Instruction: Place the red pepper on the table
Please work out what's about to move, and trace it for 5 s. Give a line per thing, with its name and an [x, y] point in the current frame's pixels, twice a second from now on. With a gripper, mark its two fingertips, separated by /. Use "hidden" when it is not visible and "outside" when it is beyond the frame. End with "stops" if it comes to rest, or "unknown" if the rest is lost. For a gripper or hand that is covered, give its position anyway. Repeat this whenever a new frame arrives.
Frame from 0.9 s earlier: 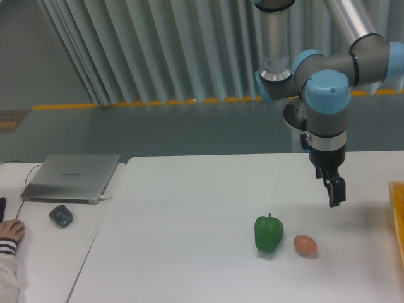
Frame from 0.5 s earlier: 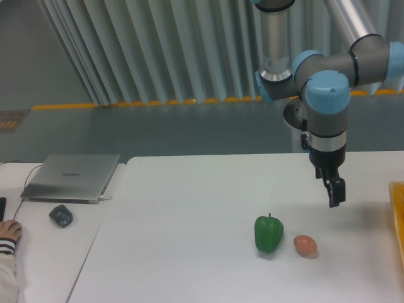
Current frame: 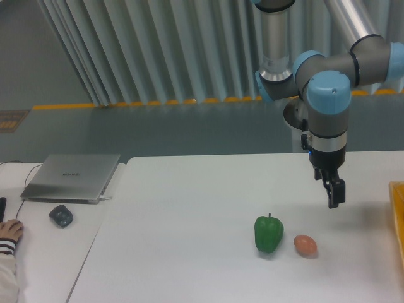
gripper: [332, 205]/[319, 179] [330, 210]/[317, 186] [348, 213]/[332, 189] [390, 223]/[377, 198] outside outside outside outside outside outside outside

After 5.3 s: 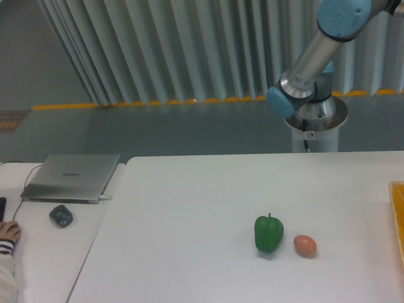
red pepper: hidden hidden hidden hidden [350, 216] [336, 223] [332, 227] [336, 228] [343, 230] stops
gripper: outside outside outside outside/[397, 205] [363, 224]/[346, 210] [343, 233]/[328, 219] [341, 235]/[327, 221] [348, 238]/[324, 215] [349, 238]/[324, 216] [348, 242]/[324, 219] [341, 234]/[324, 209]

